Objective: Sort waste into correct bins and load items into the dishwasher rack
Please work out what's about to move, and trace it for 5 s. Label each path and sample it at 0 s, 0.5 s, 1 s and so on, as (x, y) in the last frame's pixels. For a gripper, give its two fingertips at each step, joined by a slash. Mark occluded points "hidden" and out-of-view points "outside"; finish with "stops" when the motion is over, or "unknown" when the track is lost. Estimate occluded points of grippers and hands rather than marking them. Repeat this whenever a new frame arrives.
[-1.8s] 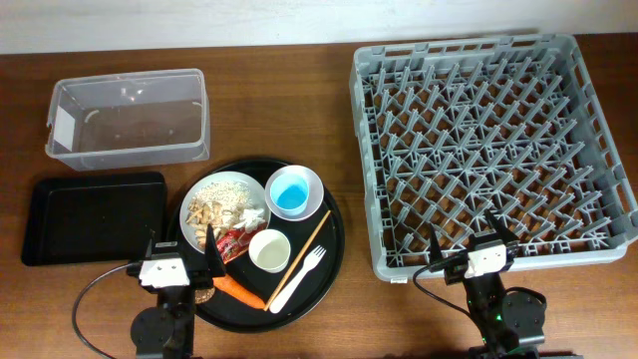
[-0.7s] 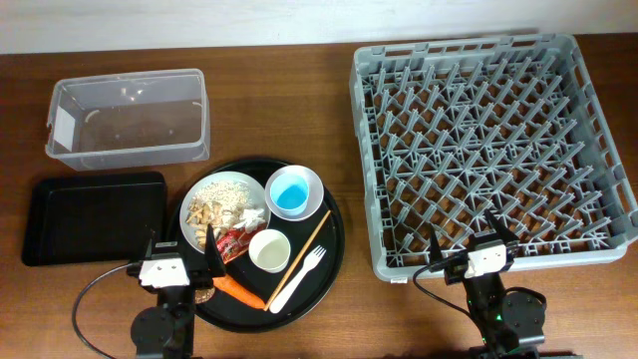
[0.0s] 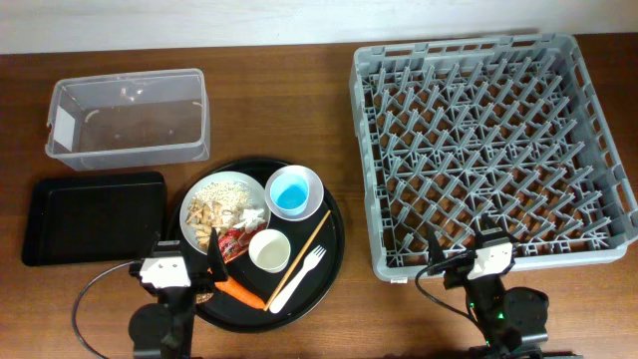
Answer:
light blue cup: (290, 192) (290, 192) (290, 192) (290, 192) (290, 192) (290, 192) (325, 190) (361, 188) (363, 192) (368, 196) (370, 196)
robot's left gripper: (157, 233)/(211, 229) (165, 207)/(219, 205) (191, 184)/(239, 181) (238, 182)/(283, 184) (262, 185)/(281, 187) (277, 191)/(277, 191) (295, 164)/(295, 164) (347, 175)/(347, 175) (348, 177)/(348, 177) (359, 184)/(359, 184) (361, 182)/(361, 184)
robot's right gripper: (431, 228)/(481, 216) (437, 241)/(488, 229) (431, 238)/(481, 232) (427, 241)/(476, 234) (427, 241)/(476, 234) (428, 240)/(475, 234) (425, 225)/(473, 217) (378, 225)/(398, 192) (378, 236)/(382, 194) (378, 231)/(382, 195) (379, 224)/(382, 198)

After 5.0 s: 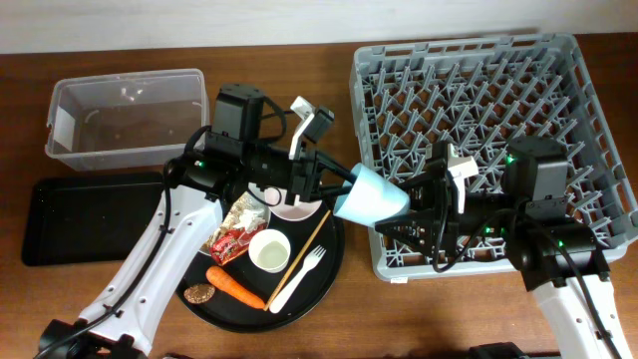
light blue cup: (370, 196) (420, 178) (486, 161) (559, 180) (566, 199) (562, 202) (565, 200) hidden hidden hidden hidden
white cup: (269, 250) (269, 250) (269, 250) (269, 250) (269, 250) (269, 250) (269, 250) (269, 250) (267, 251) (293, 212) (324, 195)
robot's left gripper: (361, 182)/(361, 184) (296, 176)/(309, 179) (254, 181)/(270, 183) (252, 181)/(268, 184) (252, 181)/(268, 184) (252, 181)/(268, 184) (252, 207)/(274, 209) (241, 246)/(264, 246) (248, 258)/(254, 258) (275, 210)/(275, 210) (312, 160)/(312, 160)
robot's right gripper: (379, 224)/(382, 198) (383, 206)/(395, 190) (487, 176)/(517, 180) (561, 183)/(584, 200) (563, 192)/(591, 211) (554, 186)/(590, 213) (465, 178)/(506, 186) (430, 194)/(471, 193) (432, 194)/(472, 193) (425, 188)/(467, 183) (395, 199)/(407, 165)

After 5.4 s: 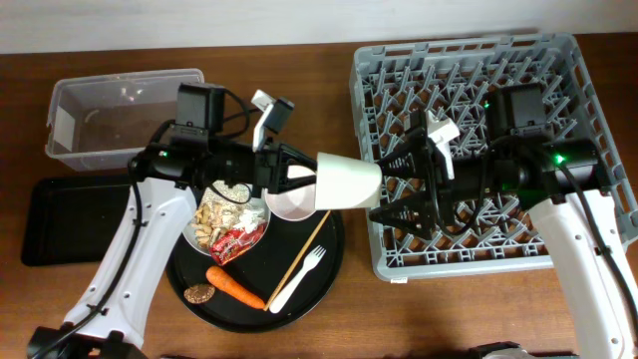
white cup: (348, 182) (353, 186) (359, 180) (423, 150) (519, 140) (534, 165) (536, 174) stops
robot's left gripper: (329, 172)/(329, 172) (336, 177)/(336, 177) (334, 170)/(338, 182) (287, 193)/(312, 199) (277, 194)/(305, 200) (277, 195)/(305, 201) (277, 195)/(304, 201) (277, 195)/(304, 201) (267, 192)/(301, 200) (212, 197)/(257, 198) (151, 216)/(196, 195)
robot's right gripper: (372, 216)/(373, 171) (371, 207)/(371, 180) (371, 206)/(373, 181) (428, 149)/(450, 140) (521, 142)/(546, 152) (528, 160)/(553, 169) (535, 167)/(561, 176) (519, 158)/(567, 176) (487, 155)/(528, 175) (346, 182)/(391, 170) (307, 182)/(336, 174)

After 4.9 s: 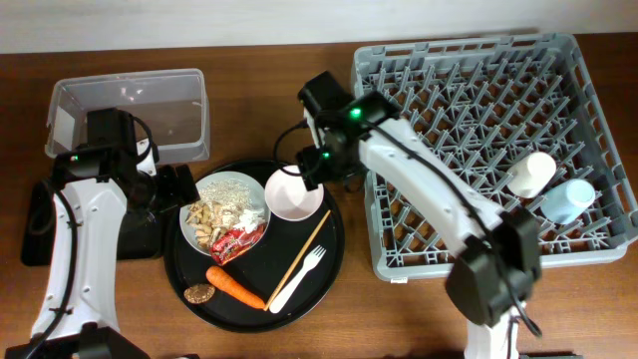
pale pink bowl: (294, 192) (294, 192) (294, 192) hidden hidden hidden (572, 60) (575, 83) (547, 88) (517, 98) (507, 101)
robot's right gripper: (307, 181)/(339, 171) (312, 185)/(328, 181) (316, 184)/(324, 182) (319, 186)/(323, 185) (327, 185)/(327, 185) (434, 68)/(435, 68) (555, 59)/(555, 59) (580, 91)/(580, 91) (551, 90)/(551, 90) (484, 103)/(517, 102) (471, 93)/(521, 102)

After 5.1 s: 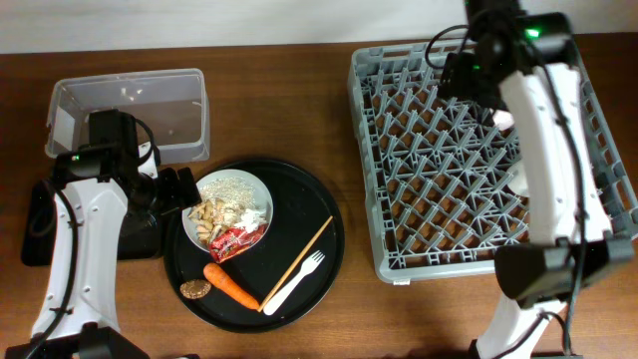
crumpled white tissue: (252, 219) (252, 219) (252, 219) (252, 220) (251, 220) (250, 221) hidden hidden hidden (168, 132) hidden
robot's left gripper: (151, 220)/(197, 199) (151, 224)/(198, 202) (169, 220)/(217, 205) (214, 215)/(261, 213) (227, 218)/(263, 217) (238, 220)/(255, 219) (240, 209)/(246, 209) (189, 121)/(199, 119) (144, 101)/(177, 92) (154, 130)/(188, 121) (207, 195)/(241, 196)
robot's right gripper: (452, 92)/(507, 103) (323, 166)/(376, 158) (312, 192)/(364, 182) (403, 148)/(457, 151) (474, 153)/(525, 167) (473, 158)/(523, 173) stops

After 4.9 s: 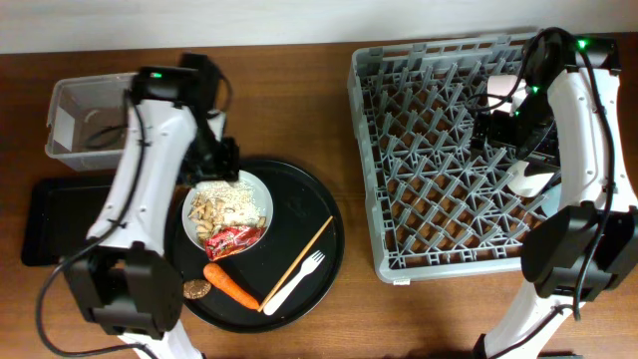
red snack wrapper: (231, 240) (231, 240) (231, 240) (231, 240) (231, 240) (231, 240) (229, 242) (228, 246) hidden hidden (161, 130)
robot's left gripper: (199, 187)/(234, 186) (217, 228)/(252, 235) (206, 239)/(252, 241) (235, 232)/(274, 233) (245, 233)/(269, 234) (247, 232)/(266, 233) (246, 240)/(262, 241) (253, 232)/(254, 233) (231, 173)/(231, 173) (158, 78)/(158, 78) (132, 84)/(170, 69)

